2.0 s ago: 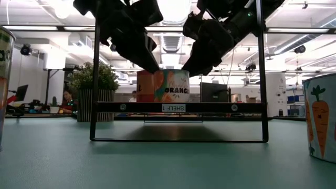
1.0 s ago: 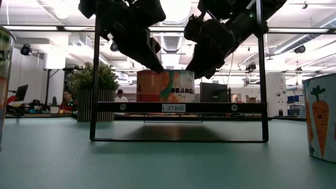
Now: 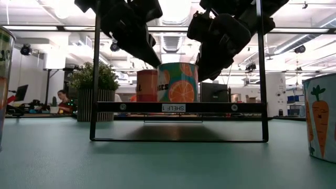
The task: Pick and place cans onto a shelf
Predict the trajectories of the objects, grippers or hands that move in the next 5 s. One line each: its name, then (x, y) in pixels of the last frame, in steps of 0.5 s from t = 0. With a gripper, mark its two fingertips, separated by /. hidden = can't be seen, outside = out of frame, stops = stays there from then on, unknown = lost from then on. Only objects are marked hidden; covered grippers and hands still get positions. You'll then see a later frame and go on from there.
teal mandarin oranges can: (177, 86) (177, 86) (177, 86) (177, 86) (177, 86) (177, 86) (176, 86) (176, 86) (174, 87) (165, 87) (157, 88)
robot's left gripper: (160, 65)/(160, 65) (152, 39)/(152, 39) (134, 3)/(134, 3) outside outside outside outside outside outside outside outside
robot's right gripper: (187, 83)/(187, 83) (190, 59)/(190, 59) (179, 36)/(179, 36) (179, 43)/(179, 43) (179, 59)/(179, 59) (173, 72)/(173, 72) (166, 75)/(166, 75) (164, 52)/(164, 52) (181, 52)/(181, 52) (178, 73)/(177, 73) (151, 72)/(151, 72)

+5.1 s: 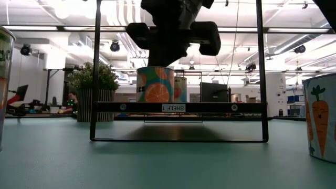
teal mandarin oranges can: (155, 88) (155, 88) (155, 88) (142, 88) (136, 87) stops
robot's right gripper: (151, 72)/(151, 72) (169, 58)/(169, 58) (184, 84)/(184, 84) (164, 80)/(164, 80) (161, 74)/(161, 74) (161, 55)/(161, 55) (187, 16)/(187, 16) outside outside outside outside

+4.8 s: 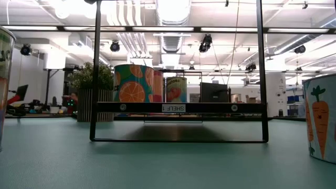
green oranges can: hidden hidden hidden hidden hidden (290, 51) (259, 59) (220, 68) (204, 79) (199, 83) (198, 86)
robot's right gripper: outside outside outside outside outside (309, 21)/(309, 38) (240, 34)/(250, 44) (211, 51)/(223, 55) (197, 68)/(211, 70) (193, 71)/(209, 72) (192, 73)/(209, 74)

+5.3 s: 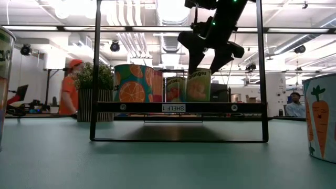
robot's right gripper: (192, 74)/(209, 75) (190, 79)/(207, 79) (189, 81)/(207, 82) (183, 70)/(202, 72) (187, 57)/(201, 59) (192, 62)/(192, 63) (189, 66)/(189, 66) (195, 75)/(195, 75) (202, 75)/(202, 75) (191, 69)/(191, 69) (193, 76)/(193, 76)

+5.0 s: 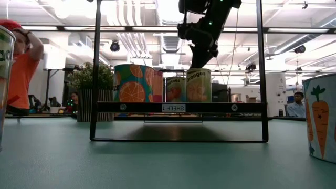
robot's right gripper: (193, 76)/(193, 76) (196, 73)/(196, 73) (192, 66)/(192, 66) (190, 73)/(190, 73) (191, 67)/(191, 67) (195, 73)/(195, 73) (194, 78)/(194, 78) (191, 76)/(191, 76) (213, 69)/(213, 69) (208, 81)/(208, 81) (204, 80)/(204, 80)

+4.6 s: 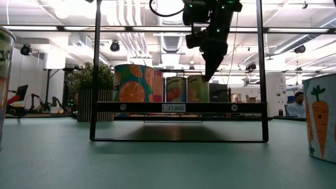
robot's left gripper: outside outside outside outside outside outside (118, 0)/(118, 0) stops
robot's right gripper: (208, 81)/(208, 81) (204, 80)/(204, 80) (202, 80)/(202, 80) (200, 80)/(200, 80) (200, 78)/(200, 78) (182, 47)/(182, 47) (164, 50)/(164, 50) (154, 63)/(154, 63) (152, 78)/(152, 78) stops

